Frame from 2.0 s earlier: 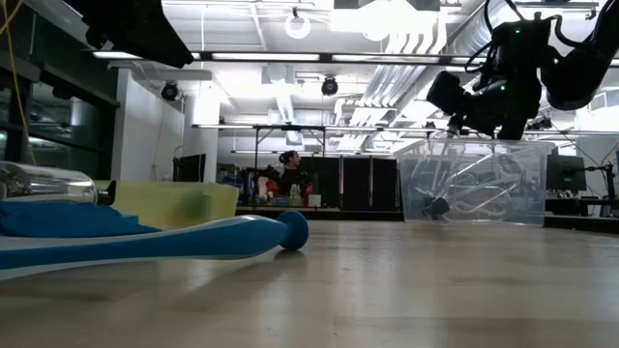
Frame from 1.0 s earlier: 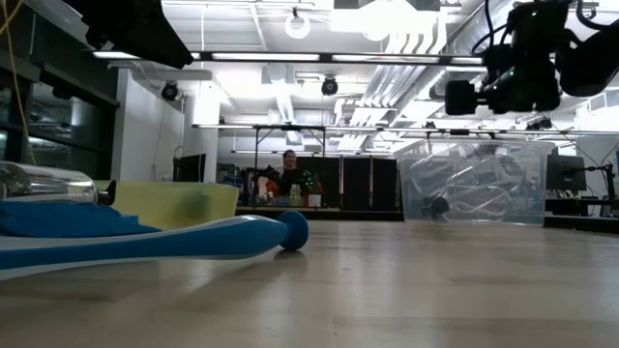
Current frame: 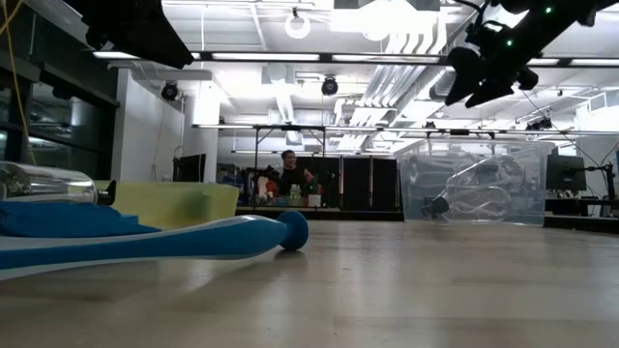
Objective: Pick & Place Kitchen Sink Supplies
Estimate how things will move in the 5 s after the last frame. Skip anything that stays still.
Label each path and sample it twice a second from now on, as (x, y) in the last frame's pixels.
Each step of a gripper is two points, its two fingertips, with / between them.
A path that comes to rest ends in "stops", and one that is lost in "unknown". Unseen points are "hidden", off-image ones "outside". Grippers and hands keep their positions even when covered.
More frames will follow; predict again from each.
robot's left gripper: (185, 63)/(193, 59) (186, 66)/(193, 61) (198, 59)/(204, 48) (203, 118)/(204, 106) (181, 163)/(170, 144) (194, 162)/(188, 133) (201, 163)/(201, 135) (213, 173)/(220, 141) (202, 169)/(217, 144) (167, 235)/(183, 225) (129, 244)/(141, 235)
robot's right gripper: (447, 103)/(466, 105) (441, 96)/(451, 107) (440, 91)/(449, 101) (445, 91)/(453, 103) (452, 96)/(460, 105) (454, 97)/(462, 107) (456, 93)/(462, 104) (457, 93)/(463, 103) (459, 95)/(465, 105) (459, 95)/(466, 106) (462, 98)/(470, 109)

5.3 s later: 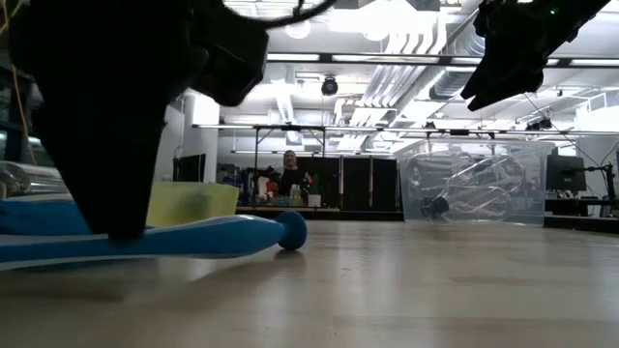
blue and white dish brush: (126, 245) (126, 242) (135, 233) (171, 191) (247, 158) (298, 125) (336, 101) (322, 107) (314, 102) (323, 94) (335, 86)
blue scrub sponge: (75, 246) (75, 246) (75, 246) (85, 241) (121, 226) (124, 233) (127, 238) stops
robot's left gripper: (116, 252)/(126, 244) (87, 292)/(93, 291) (85, 294)/(86, 294) (192, 206)/(194, 203) (334, 136)/(337, 135) (363, 110)/(366, 111) (358, 102)/(361, 103) (348, 111)/(350, 112) (331, 96)/(333, 95) (350, 62)/(351, 59) (367, 58)/(368, 54)
robot's right gripper: (462, 98)/(470, 109) (467, 143)/(474, 152) (452, 119)/(456, 133) (450, 99)/(451, 118) (452, 65)/(448, 88) (458, 81)/(455, 96) (439, 71)/(437, 88) (413, 77)/(418, 90) (396, 51)/(396, 70) outside/(369, 22) outside

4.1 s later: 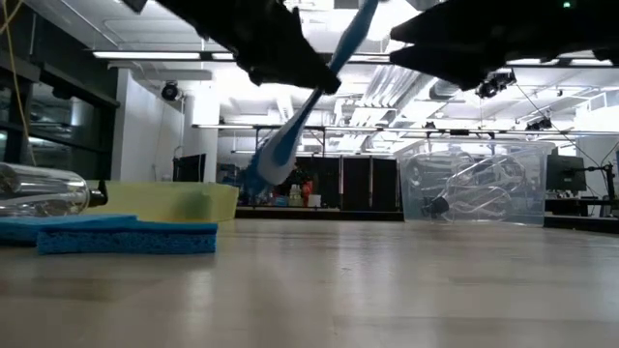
blue and white dish brush: (312, 101) (325, 92) (338, 84) (345, 79) (345, 79) (345, 79) (345, 79) (345, 81) (346, 83) (347, 85) (365, 74)
robot's left gripper: (337, 88)/(338, 87) (353, 60)/(353, 57) (368, 58)/(369, 54) (371, 48)/(371, 43) (371, 48)/(371, 43) (371, 48)/(371, 44) (371, 48)/(371, 44) (370, 54)/(370, 43) (369, 59)/(369, 49) (367, 69)/(370, 46) (336, 78)/(340, 57)
robot's right gripper: (390, 37)/(390, 59) outside/(370, 10) outside outside outside outside outside outside outside outside outside/(357, 6)

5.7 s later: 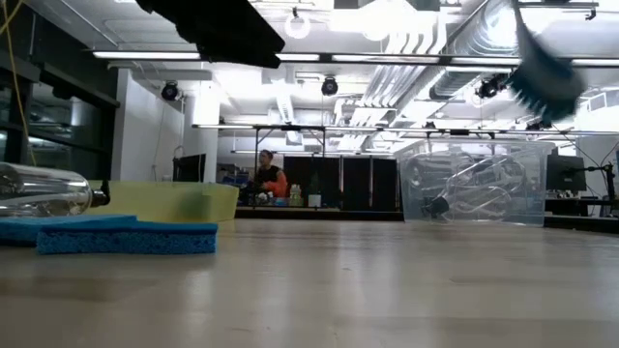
robot's left gripper: (281, 63)/(285, 47) (280, 62)/(285, 45) (279, 63)/(286, 43) (279, 64)/(284, 43) (278, 66)/(283, 46) (277, 67)/(282, 47) (277, 68)/(282, 47) (276, 69)/(281, 47) (239, 105)/(240, 85) (173, 164)/(163, 145) (125, 221)/(107, 215)

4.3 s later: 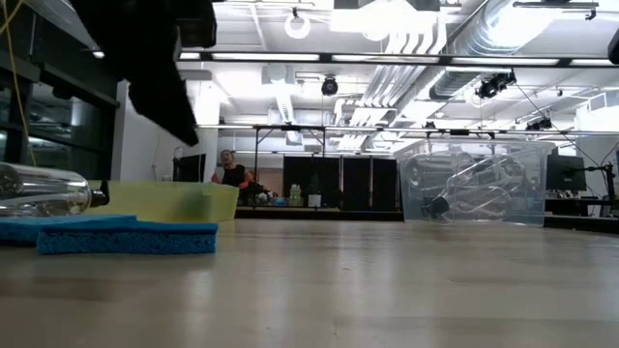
blue scrub sponge: (127, 238) (126, 237) (125, 237) (125, 237) (160, 231) (242, 187) (291, 147) (302, 131) (287, 127) (255, 129) (216, 134)
robot's left gripper: (196, 143)/(194, 126) (131, 212)/(111, 204) (114, 238)/(97, 234) (105, 263)/(93, 266) (107, 264)/(106, 264) (233, 173)/(233, 173) (264, 147)/(264, 147) (273, 132)/(273, 132) (280, 120)/(280, 120) (254, 118)/(254, 118) (192, 129)/(193, 130)
robot's right gripper: outside outside outside outside (614, 1)/(577, 40) (492, 24)/(484, 45) (380, 93)/(389, 101) (342, 106)/(354, 115) (349, 93)/(361, 102) (414, 66)/(420, 77) (429, 58)/(434, 69)

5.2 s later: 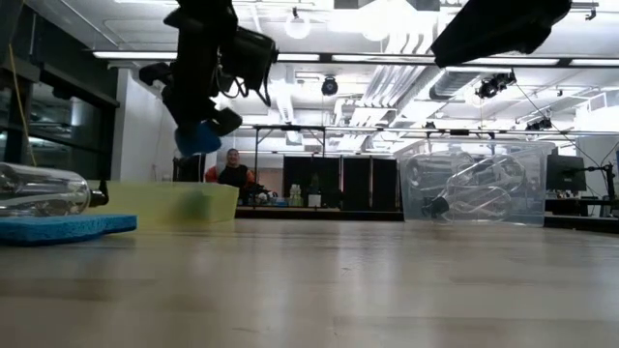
blue scrub sponge: (198, 137) (193, 167) (191, 188) (194, 195) (199, 204) stops
robot's left gripper: (186, 134)/(186, 134) (174, 160)/(175, 161) (178, 175)/(179, 176) (177, 174)/(184, 182) (178, 170)/(186, 180) (203, 154)/(211, 163) (211, 128)/(220, 134) (151, 139)/(166, 143) (111, 148)/(143, 157) (81, 171)/(113, 181) (72, 191)/(104, 202)

